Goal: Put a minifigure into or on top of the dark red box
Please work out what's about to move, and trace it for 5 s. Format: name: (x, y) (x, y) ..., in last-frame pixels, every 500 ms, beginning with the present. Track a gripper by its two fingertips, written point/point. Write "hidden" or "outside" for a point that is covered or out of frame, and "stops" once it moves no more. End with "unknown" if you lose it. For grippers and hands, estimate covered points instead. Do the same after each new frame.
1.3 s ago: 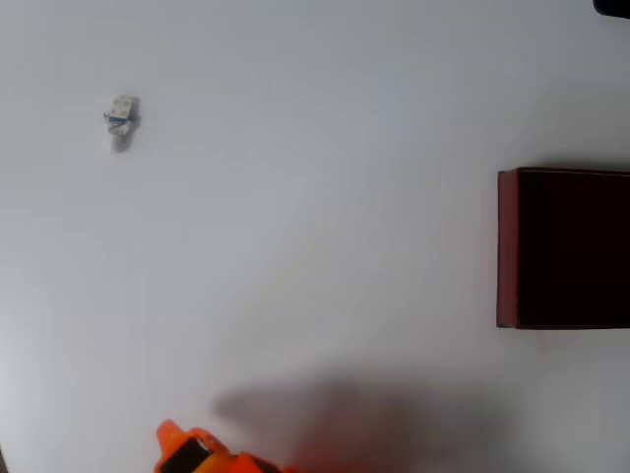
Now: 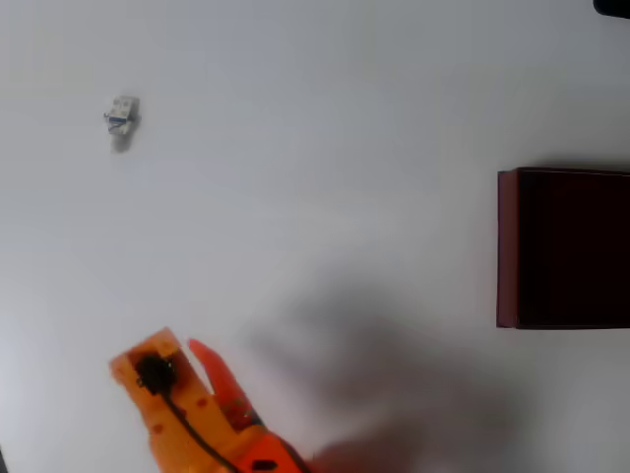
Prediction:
orange robot gripper: (181, 347)/(190, 340) (170, 319)/(184, 317) (145, 271)/(163, 271) (127, 231)/(149, 231) (118, 199)/(144, 199) (109, 172)/(141, 173) (104, 157)/(145, 158) (105, 135)/(140, 136) (111, 125)/(137, 125) (132, 138)/(157, 135) (258, 179)/(282, 176)

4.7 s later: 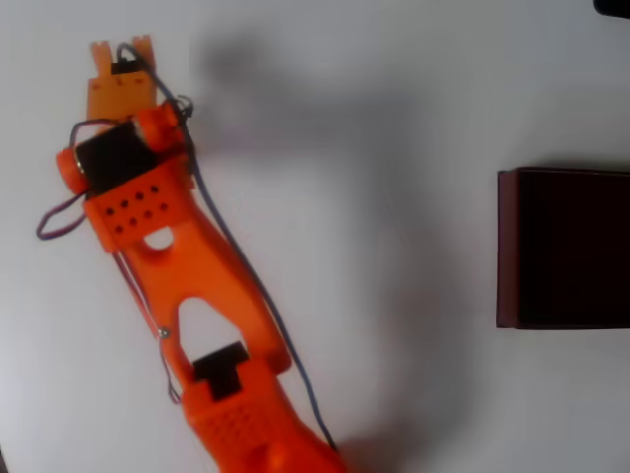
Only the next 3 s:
orange robot gripper: (141, 143)/(165, 139) (336, 203)/(360, 200) (531, 263)/(555, 262) (493, 261)/(512, 259) (396, 244)/(409, 239) (240, 385)/(249, 378) (147, 469)/(153, 461)

